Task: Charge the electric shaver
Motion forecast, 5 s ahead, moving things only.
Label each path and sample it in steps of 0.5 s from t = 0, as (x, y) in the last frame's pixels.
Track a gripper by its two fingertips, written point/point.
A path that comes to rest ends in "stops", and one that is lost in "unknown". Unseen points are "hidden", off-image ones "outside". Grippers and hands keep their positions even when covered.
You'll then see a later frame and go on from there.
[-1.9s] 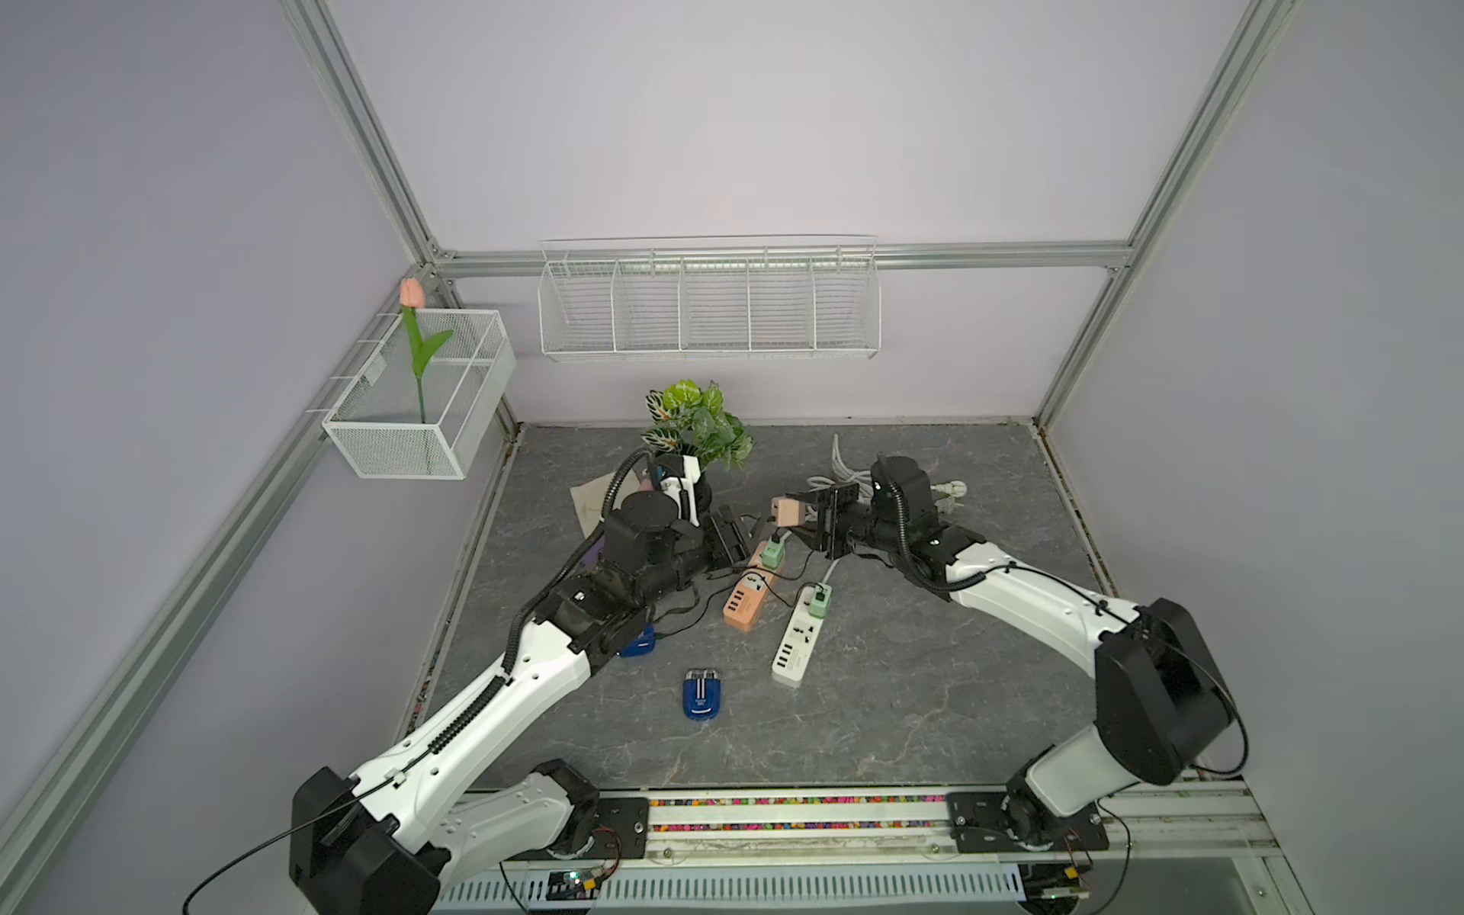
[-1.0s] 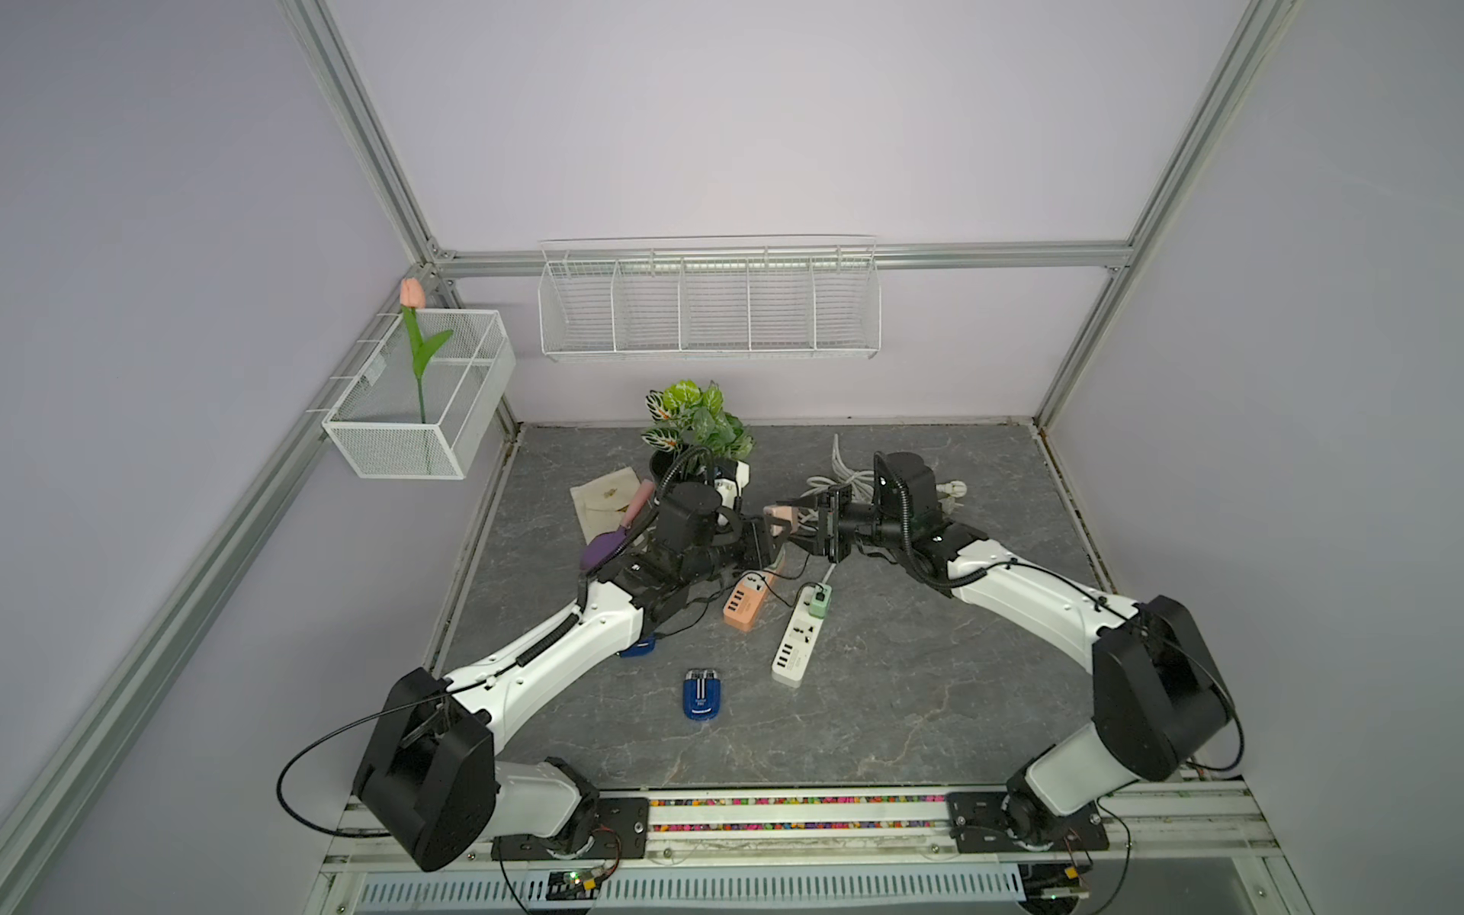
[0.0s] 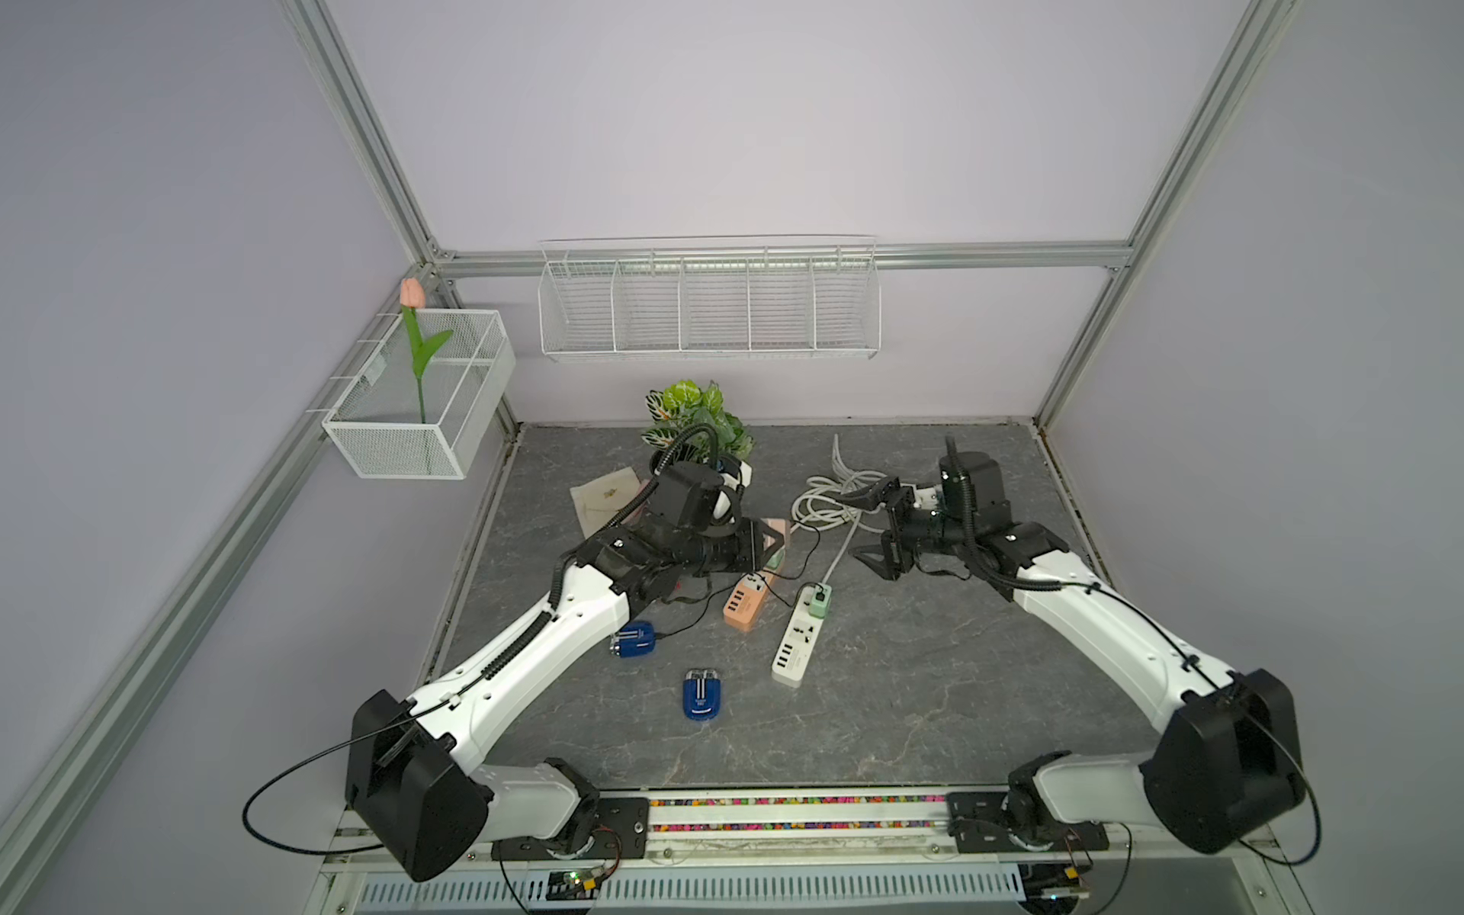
black charging cable: (721, 583) (718, 638) (730, 638) stops
robot's left gripper: (767, 541)/(780, 541) (787, 618)/(801, 622) (800, 618)/(814, 623) (800, 625)/(814, 631) (802, 629)/(815, 634) (804, 633)/(818, 638) (794, 631)/(821, 642) (782, 604)/(818, 613) (673, 593)/(695, 580) (640, 638)/(656, 622) (646, 649)/(662, 633)
robot's right gripper: (836, 501)/(848, 549) (858, 573)/(886, 586) (888, 610)/(920, 603) (892, 606)/(926, 599) (892, 607)/(925, 603) (891, 605)/(925, 601) (893, 603)/(929, 600) (893, 586)/(930, 581) (772, 632)/(795, 608) (731, 655)/(751, 635) (729, 655)/(743, 642)

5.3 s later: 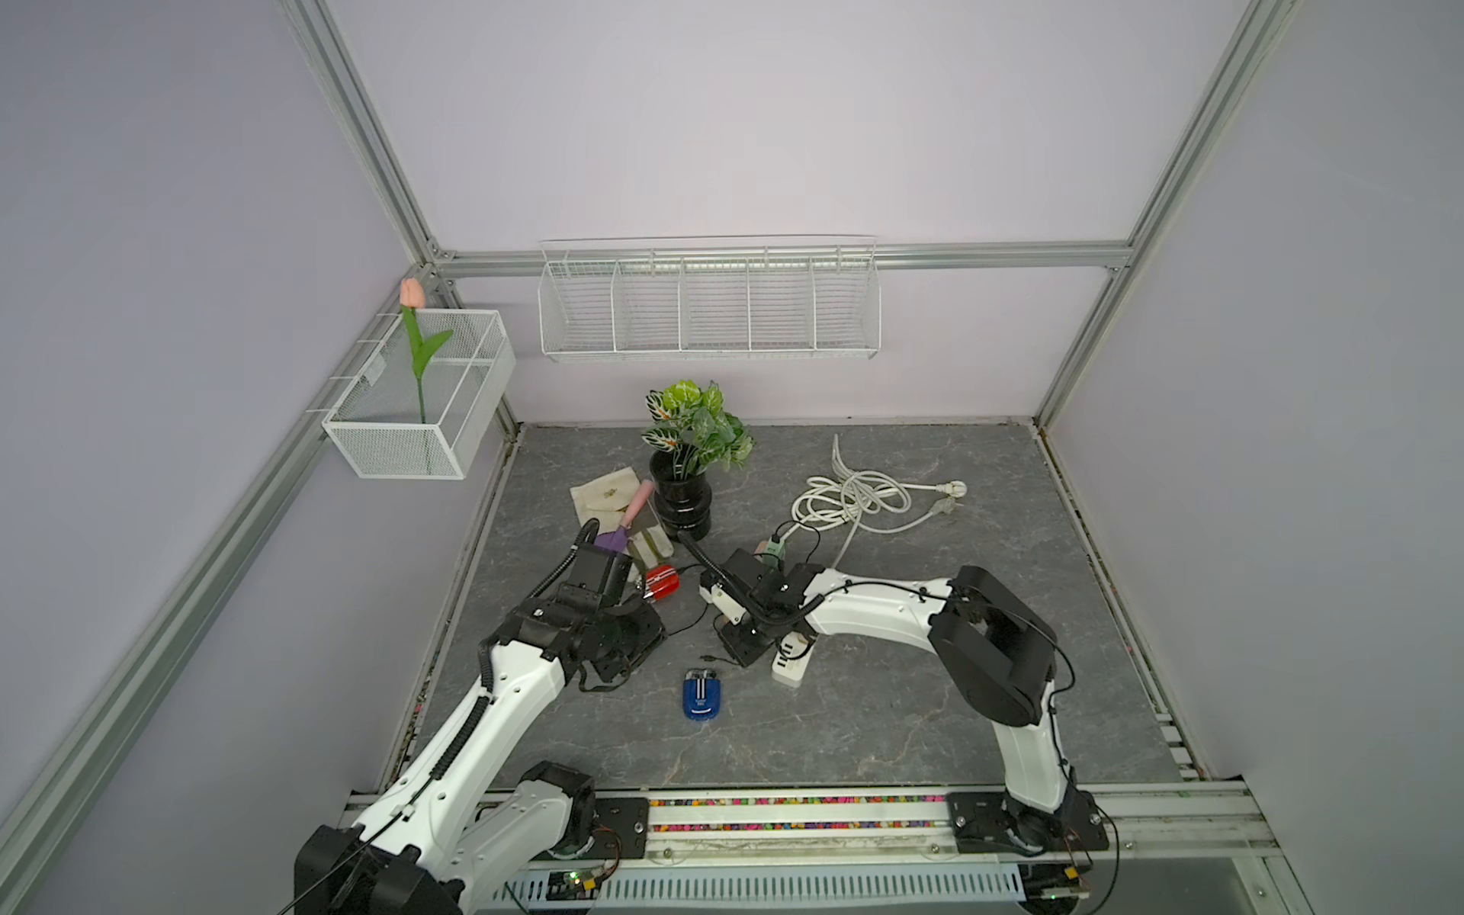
black charging cable: (737, 636) (765, 586) (771, 572) (769, 572) (767, 572) (765, 571) (764, 565) stops
robot's left gripper: (650, 648)/(665, 633) (670, 623)/(687, 600) (704, 571)/(712, 542) (721, 552)/(724, 540) (724, 555)/(728, 542) (731, 549)/(732, 543) (729, 541)/(729, 540) (717, 492)/(717, 492) (727, 490)/(727, 489) stops
robot's right gripper: (731, 649)/(737, 643) (743, 577)/(745, 577) (763, 554)/(765, 554) (760, 552)/(762, 552) (763, 547)/(765, 547) (763, 546)/(764, 547) (763, 542)/(774, 544) (760, 519)/(780, 545) (749, 487)/(753, 522) (737, 487)/(737, 499) (737, 489)/(737, 496)

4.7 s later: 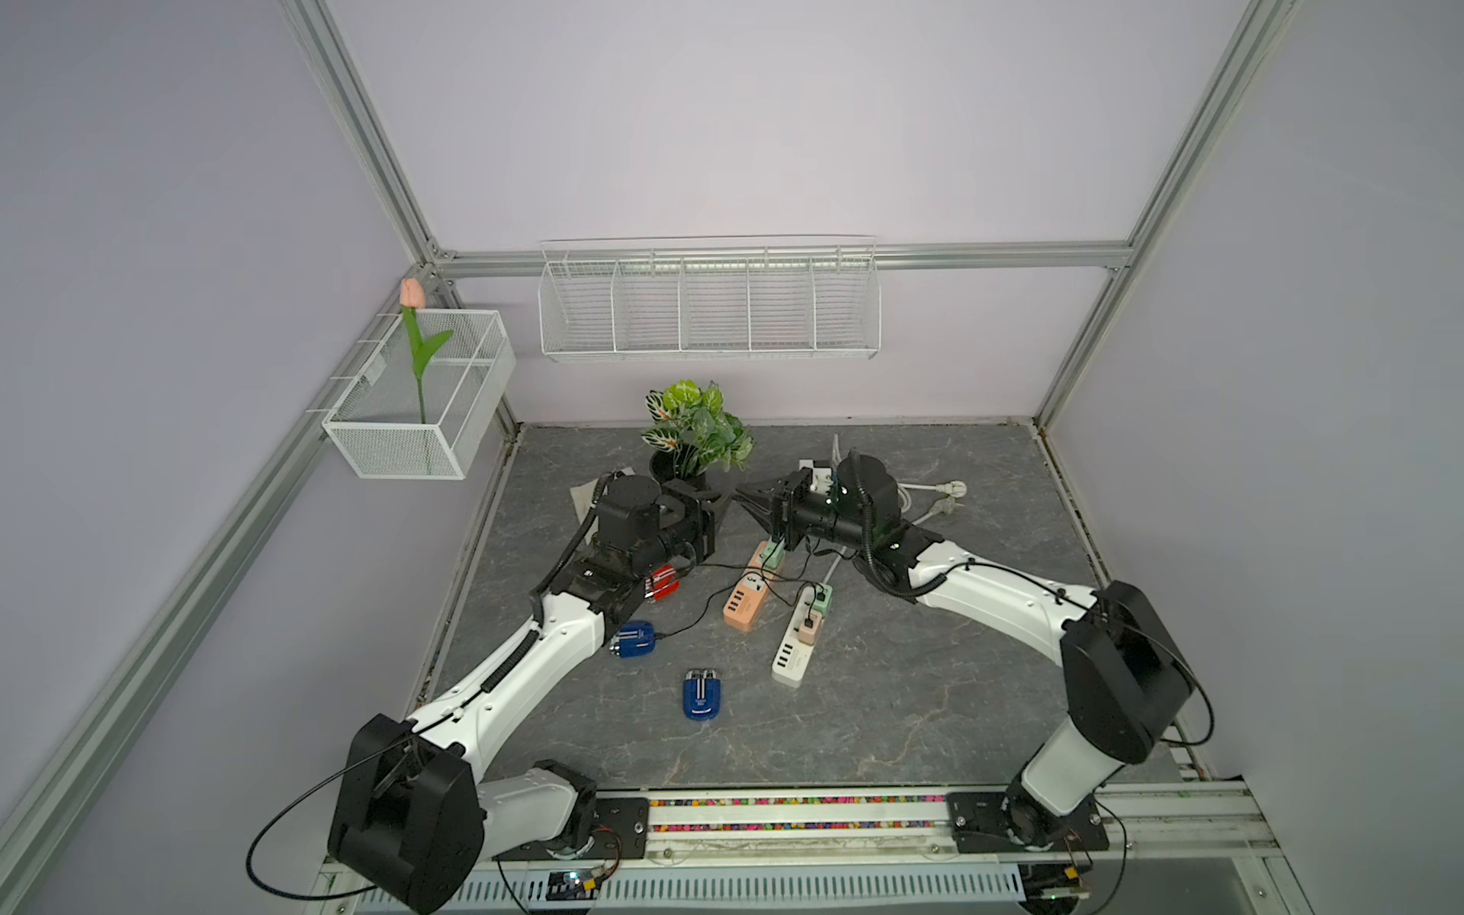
blue electric shaver: (700, 693) (700, 693) (700, 693) (700, 693) (700, 693) (698, 693) (699, 693) (696, 609) (682, 569) stops
robot's left gripper: (729, 493)/(729, 493) (729, 494)/(729, 493) (728, 507)/(728, 492) (679, 625)/(711, 601) (673, 702)/(719, 691) (675, 702)/(720, 694) (681, 698)/(716, 692) (686, 615)/(712, 589) (684, 583)/(692, 547) stops
robot's right gripper: (737, 487)/(737, 496) (736, 490)/(736, 497) (737, 495)/(738, 498) (762, 521)/(763, 523) (765, 530)/(766, 532) (768, 528)/(768, 531) (771, 533)/(772, 535) (770, 533)/(771, 534) (735, 536)/(736, 537) (721, 556)/(722, 557) (719, 561)/(719, 562)

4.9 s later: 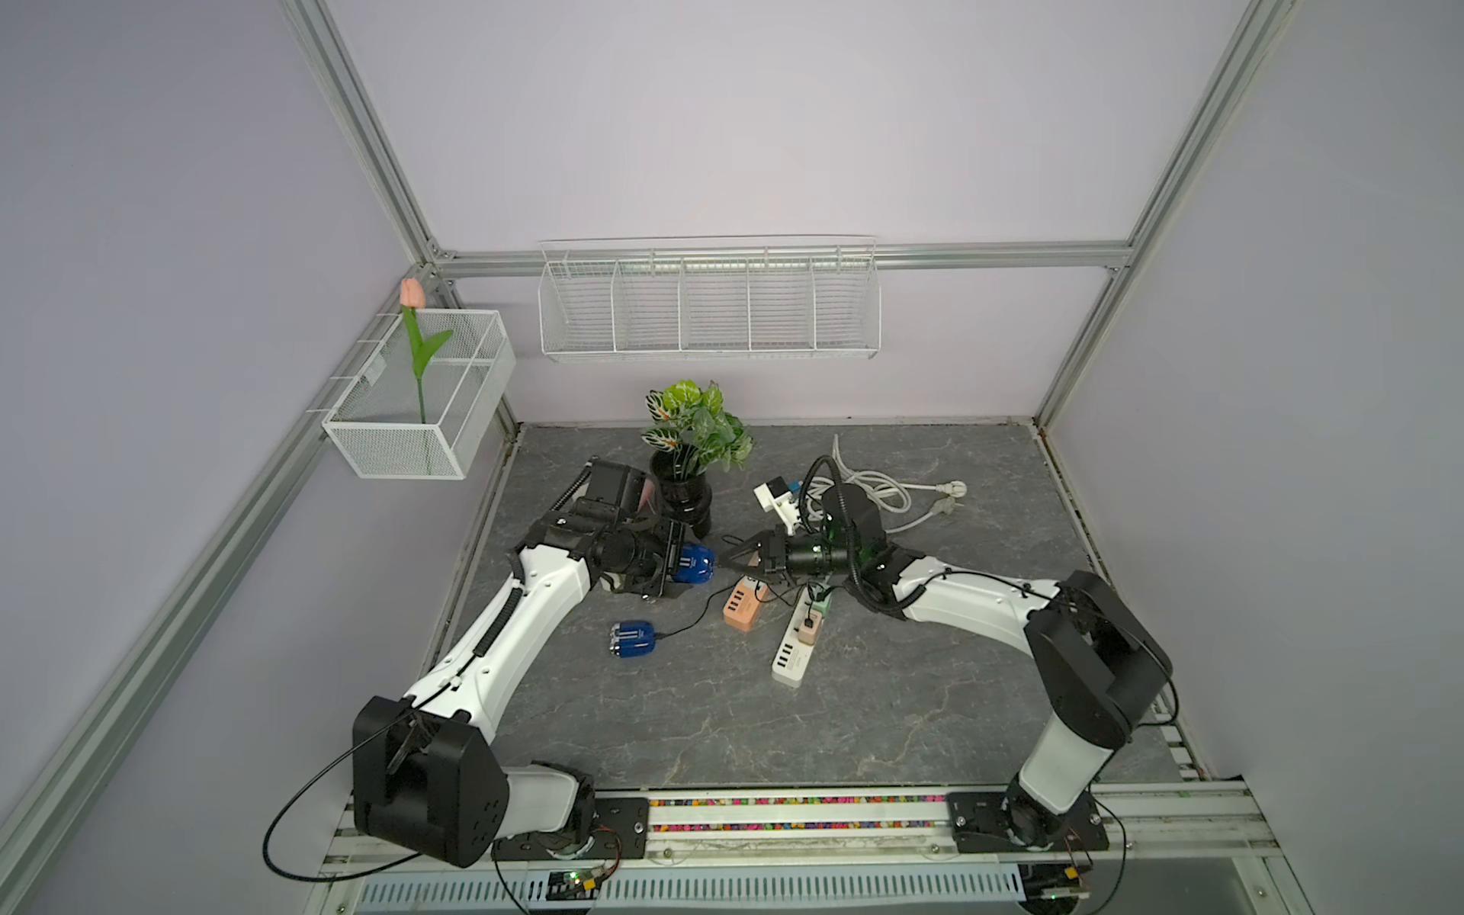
blue electric shaver: (689, 563) (689, 563) (689, 563) (689, 563) (690, 563) (691, 563) (693, 561) (697, 552) (696, 555) (700, 556) (674, 623)
black charging cable: (762, 579) (762, 579) (762, 579) (762, 579) (762, 579) (762, 579) (762, 577) (764, 574) (764, 576) (766, 581) (738, 612)
robot's left gripper: (691, 582)/(696, 546) (692, 584)/(698, 547) (692, 584)/(697, 547) (694, 584)/(698, 548) (695, 585)/(698, 549) (696, 585)/(698, 549) (699, 581)/(702, 545) (704, 573)/(704, 537) (702, 570)/(701, 534) (709, 577)/(711, 540) (673, 631)/(685, 594)
robot's right gripper: (719, 560)/(720, 561) (717, 562)/(717, 563) (716, 562)/(717, 563) (717, 560)/(718, 560) (717, 561)/(718, 561) (716, 562)/(717, 562) (717, 559)/(718, 559) (716, 550)/(717, 550) (712, 545)/(713, 546) (728, 555)/(749, 559) (806, 540)/(826, 547)

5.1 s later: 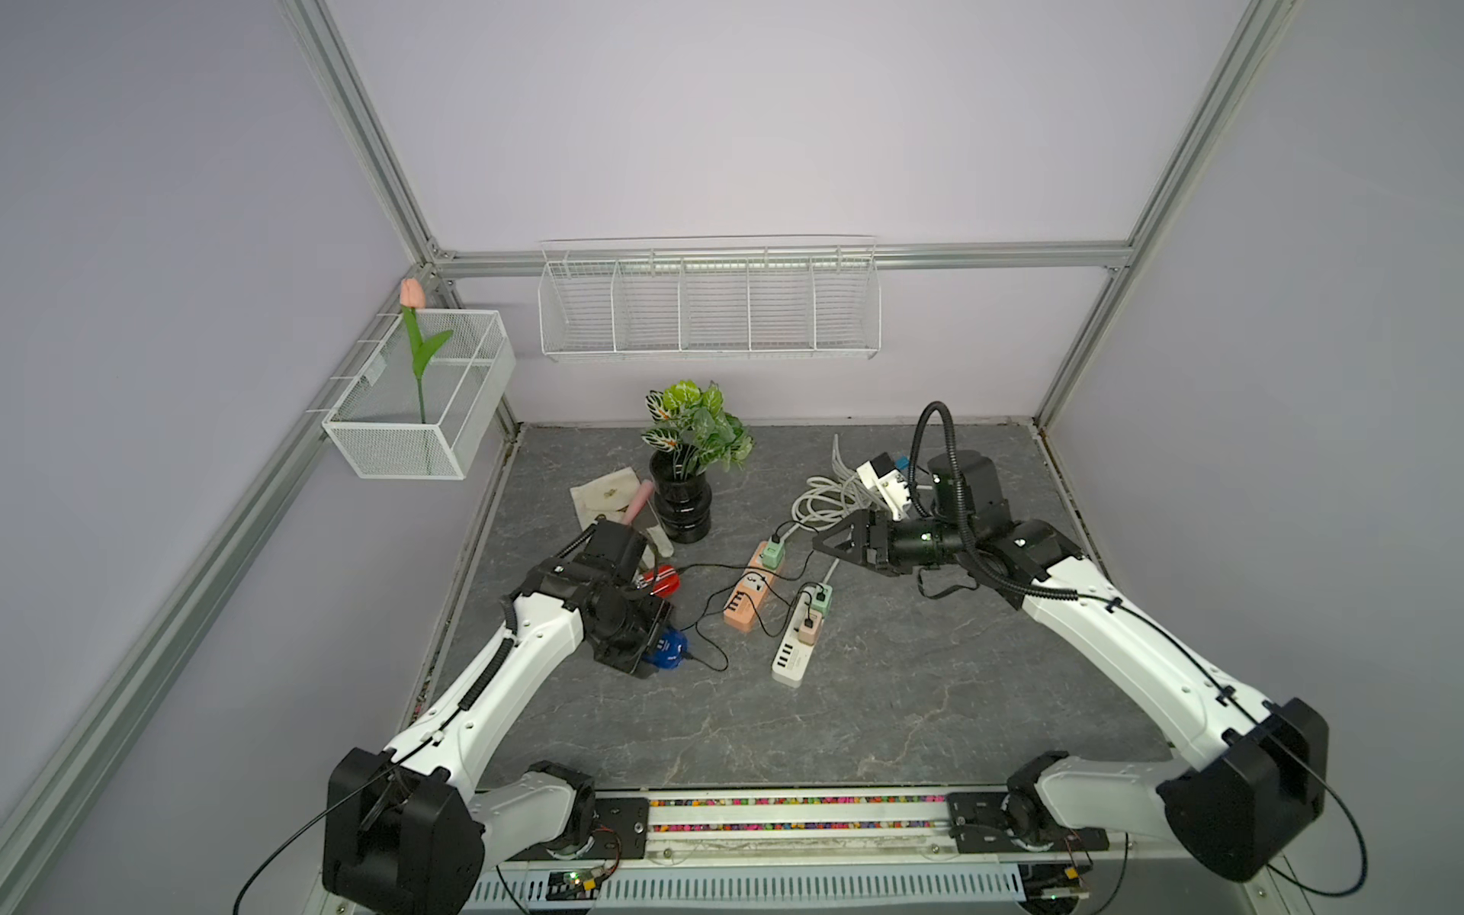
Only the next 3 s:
blue electric shaver: (663, 647) (665, 674) stops
robot's left gripper: (657, 667)/(672, 631) (654, 701)/(672, 669) (656, 706)/(676, 669) (617, 629)/(653, 572) (509, 607)/(561, 569) (533, 556)/(588, 535) (537, 559)/(592, 539)
robot's right gripper: (813, 544)/(834, 552) (818, 555)/(842, 564) (819, 553)/(844, 563) (864, 523)/(908, 534) (978, 560)/(1032, 574) (977, 547)/(1028, 557) (971, 540)/(1022, 548)

